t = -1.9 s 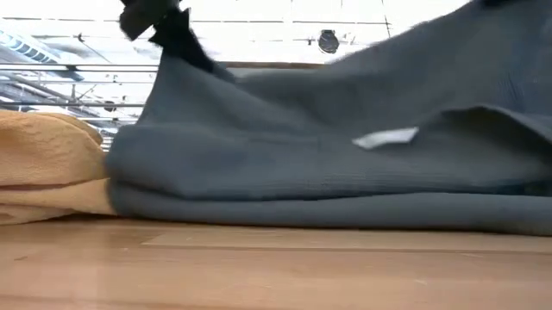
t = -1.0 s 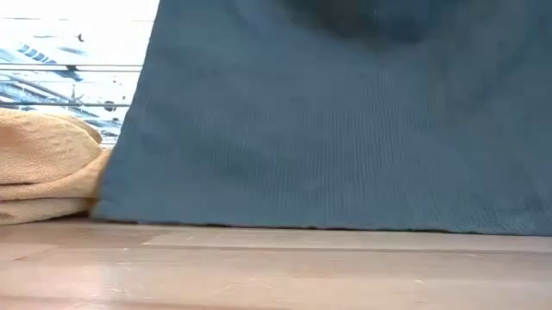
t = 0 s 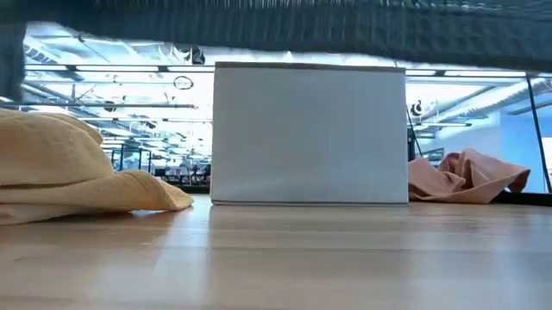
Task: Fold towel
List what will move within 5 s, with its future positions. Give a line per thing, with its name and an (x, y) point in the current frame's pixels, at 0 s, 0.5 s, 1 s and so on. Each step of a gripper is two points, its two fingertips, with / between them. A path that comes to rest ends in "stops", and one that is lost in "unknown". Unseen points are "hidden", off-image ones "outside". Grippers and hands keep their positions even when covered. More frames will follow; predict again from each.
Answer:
dark grey waffle towel: (319, 9) (319, 95) (302, 152) (287, 168) (315, 191) (315, 194) stops
left gripper: outside outside (232, 24)/(241, 19) (228, 32)/(236, 28) (221, 28)/(228, 24) (225, 69)/(236, 68) (230, 110)/(244, 112) (213, 155)/(232, 156) (165, 205)/(192, 198) (157, 215)/(180, 205) (160, 204)/(175, 195)

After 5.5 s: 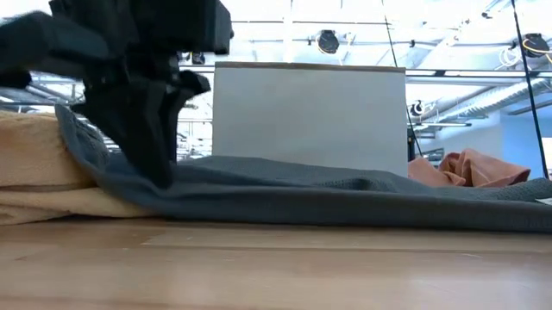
dark grey waffle towel: (315, 196) (315, 185) (310, 172) (309, 181) (308, 198) (310, 207) (310, 209) stops
left gripper: (164, 189)/(172, 183) (147, 129)/(156, 122) (128, 82)/(137, 75) (104, 102)/(115, 95) (83, 137)/(104, 134) (129, 159)/(163, 162) (281, 230)/(291, 225) (304, 233)/(313, 227) (313, 233)/(322, 227) (317, 231)/(327, 225) (319, 228)/(329, 221)

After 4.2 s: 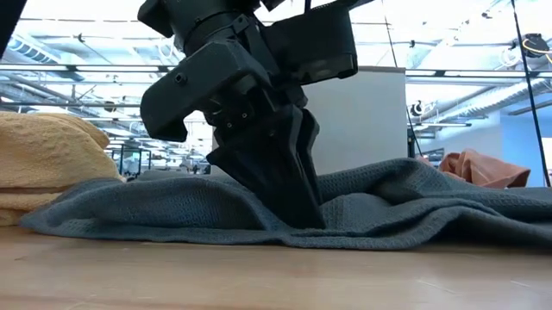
left gripper: (317, 233)/(326, 227) (318, 230)/(328, 223) (319, 227)/(330, 219) (321, 224)/(332, 215) (324, 223)/(334, 214) (327, 220)/(336, 212) (330, 215)/(340, 208) (271, 184)/(289, 181) (212, 152)/(238, 155) (167, 151)/(197, 151) (145, 194)/(171, 183)

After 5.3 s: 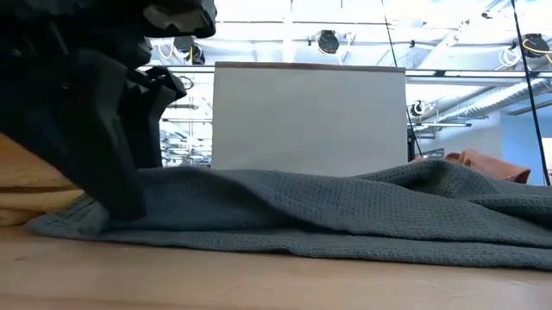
dark grey waffle towel: (319, 215) (323, 194) (323, 189) (323, 201) (323, 213) stops
left gripper: (131, 220)/(155, 201) (155, 132)/(164, 124) (130, 116)/(138, 108) (89, 164)/(119, 151) (47, 211)/(100, 194) (56, 219)/(98, 205) (78, 217)/(101, 209) (83, 216)/(101, 208) (83, 209)/(100, 203) (82, 196)/(99, 190) (82, 195)/(99, 188)

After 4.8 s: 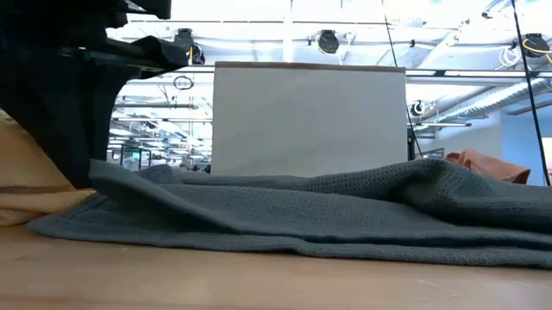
dark grey waffle towel: (323, 215) (325, 218) (327, 221) (328, 222) (327, 223) (322, 224) (319, 226) (321, 226) (334, 214) (365, 154) (329, 132)
left gripper: (82, 189)/(98, 183) (82, 203)/(99, 197) (81, 218)/(100, 211) (81, 227)/(100, 220) (75, 228)/(100, 219) (43, 231)/(100, 214) (17, 237)/(95, 214) (22, 246)/(90, 225) (84, 213)/(105, 205) (170, 79)/(184, 71) outside

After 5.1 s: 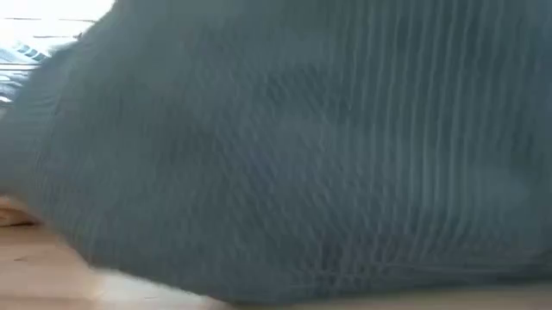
dark grey waffle towel: (319, 129) (354, 99) (388, 56) (397, 90) (361, 116) (354, 114) (377, 103) (379, 100) (363, 102) (333, 145) (302, 207)
left gripper: outside outside outside outside (143, 53)/(156, 44) (124, 47)/(137, 38) (185, 23)/(195, 16) outside outside outside outside

